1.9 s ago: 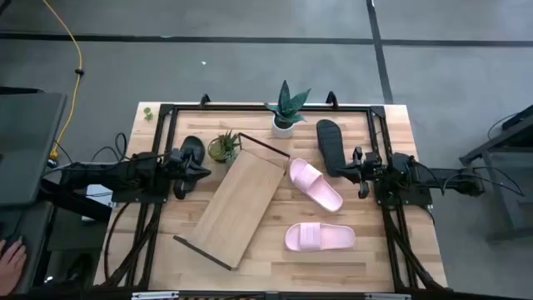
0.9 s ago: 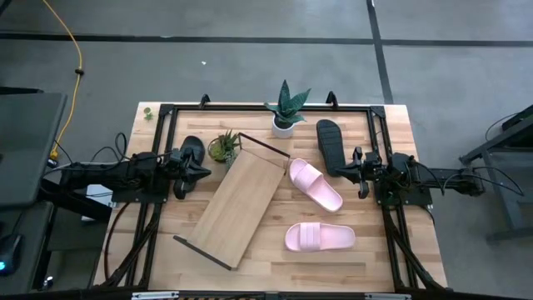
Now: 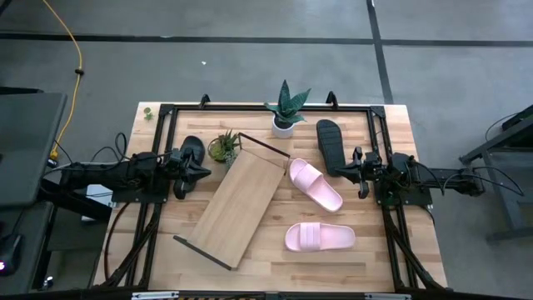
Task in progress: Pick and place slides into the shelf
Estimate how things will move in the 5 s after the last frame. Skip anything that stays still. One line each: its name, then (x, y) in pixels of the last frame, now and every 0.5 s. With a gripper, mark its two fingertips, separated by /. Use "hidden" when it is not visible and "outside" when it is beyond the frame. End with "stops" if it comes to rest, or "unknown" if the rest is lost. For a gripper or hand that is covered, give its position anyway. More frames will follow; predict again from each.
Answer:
robot's right gripper: (334, 170)/(334, 170) (334, 170)/(334, 170) (334, 170)/(334, 170) (334, 170)/(334, 170) (336, 166)/(336, 166) (337, 154)/(337, 154) (337, 154)/(337, 154) (337, 153)/(337, 153) (337, 154)/(337, 154) (350, 143)/(350, 143) (350, 141)/(350, 141)

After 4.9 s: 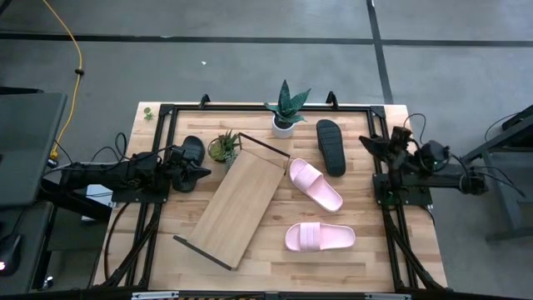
robot's right gripper: (357, 138)/(357, 138) (327, 158)/(327, 158) (316, 174)/(319, 174) (313, 178)/(317, 181) (312, 181)/(316, 185) (312, 181)/(316, 185) (312, 173)/(316, 177) (309, 173)/(313, 177) (303, 176)/(307, 180) stops

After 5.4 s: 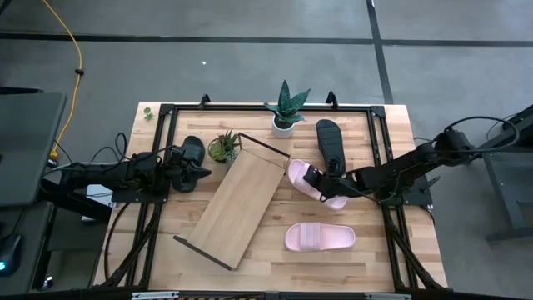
pink slide sandal: (317, 184) (314, 191) (309, 193) (294, 187) (271, 183) (258, 185) stops
robot's right gripper: (304, 178)/(304, 178) (306, 192)/(306, 192) (299, 193)/(299, 193) (280, 185)/(280, 185) (255, 183)/(255, 183) (248, 181)/(248, 181) (247, 176)/(247, 176) stops

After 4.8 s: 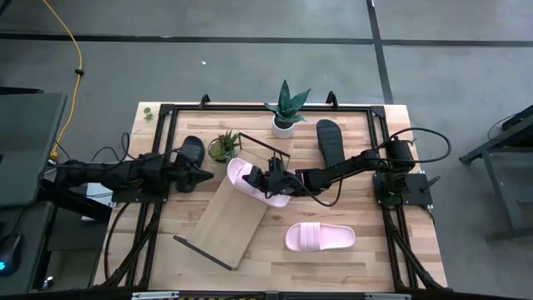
robot's right gripper: (243, 177)/(246, 179) (244, 178)/(247, 180) (244, 173)/(248, 175) (245, 174)/(249, 176) (245, 176)/(248, 178) (245, 178)/(249, 180) (251, 179)/(255, 180) (258, 177)/(263, 177) (292, 186)/(297, 184) (294, 193)/(299, 194) (292, 190)/(297, 194)

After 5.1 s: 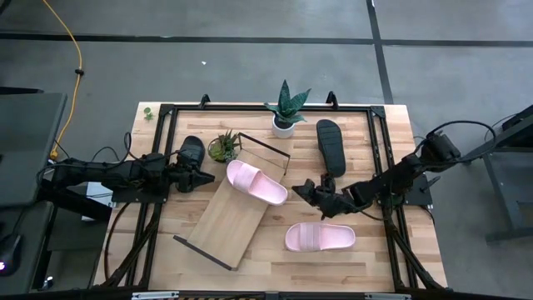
pink slide sandal: (257, 182) (257, 182) (257, 182) (257, 182) (256, 183) (255, 188) (253, 189) (250, 188) (250, 190) (248, 190) (244, 191)
robot's right gripper: (291, 188)/(296, 192) (287, 189)/(292, 192) (283, 193)/(288, 197) (280, 191)/(285, 194) (281, 193)/(284, 195) (282, 199)/(284, 199) (281, 201)/(282, 201) (277, 198)/(278, 198) (277, 199)/(278, 200) (276, 198)/(277, 198) (268, 201)/(270, 201)

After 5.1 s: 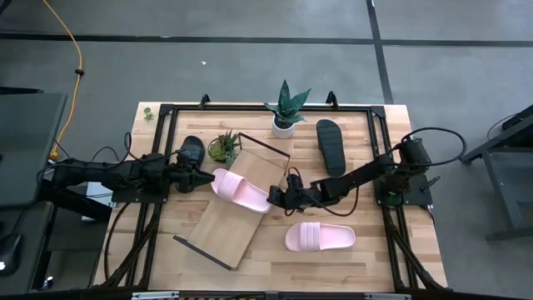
robot's right gripper: (268, 201)/(270, 202) (268, 201)/(270, 202) (268, 201)/(273, 203) (272, 201)/(277, 202) (292, 198)/(298, 199) (309, 219)/(315, 220) (320, 231)/(327, 232) (316, 238)/(322, 238) (307, 238)/(312, 239) (308, 235)/(309, 235) (307, 230)/(307, 230)

